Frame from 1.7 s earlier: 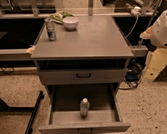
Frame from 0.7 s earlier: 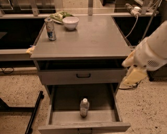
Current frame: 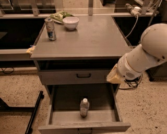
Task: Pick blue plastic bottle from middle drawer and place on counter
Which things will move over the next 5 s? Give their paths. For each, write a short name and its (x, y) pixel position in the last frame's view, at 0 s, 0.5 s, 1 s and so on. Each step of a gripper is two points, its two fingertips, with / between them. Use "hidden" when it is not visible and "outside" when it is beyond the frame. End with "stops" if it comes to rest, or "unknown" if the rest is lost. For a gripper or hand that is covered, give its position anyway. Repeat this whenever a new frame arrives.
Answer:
robot gripper with yellow fingers: (107, 78)/(108, 80) (106, 82)/(107, 84) (102, 88)/(102, 90) (97, 93)/(97, 94) (94, 95)/(95, 97) (94, 97)/(95, 99) (93, 97)/(92, 102) (91, 93)/(90, 107) (89, 91)/(88, 110) (86, 92)/(86, 111) (84, 94)/(84, 110)

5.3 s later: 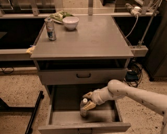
clear plastic bottle with white cap: (84, 108) (85, 107) (86, 106) (88, 101) (92, 92) (91, 80) (91, 78) (90, 66) (90, 55) (89, 48) (88, 41)
robot gripper with yellow fingers: (83, 97)/(82, 109) (84, 98)/(83, 105) (85, 97)/(84, 105) (87, 92)/(86, 100) (90, 81)/(88, 90) (88, 69)/(86, 78) (88, 67)/(86, 76) (87, 53)/(85, 63) (87, 41)/(85, 50) (86, 33)/(84, 43) (85, 27)/(83, 36)

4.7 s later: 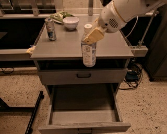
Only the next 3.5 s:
clear plastic bottle with white cap: (89, 46) (87, 39) (86, 36) (86, 35) stops
robot gripper with yellow fingers: (86, 32)/(84, 41) (84, 25)/(82, 34) (84, 22)/(82, 30) (84, 21)/(82, 29) stops

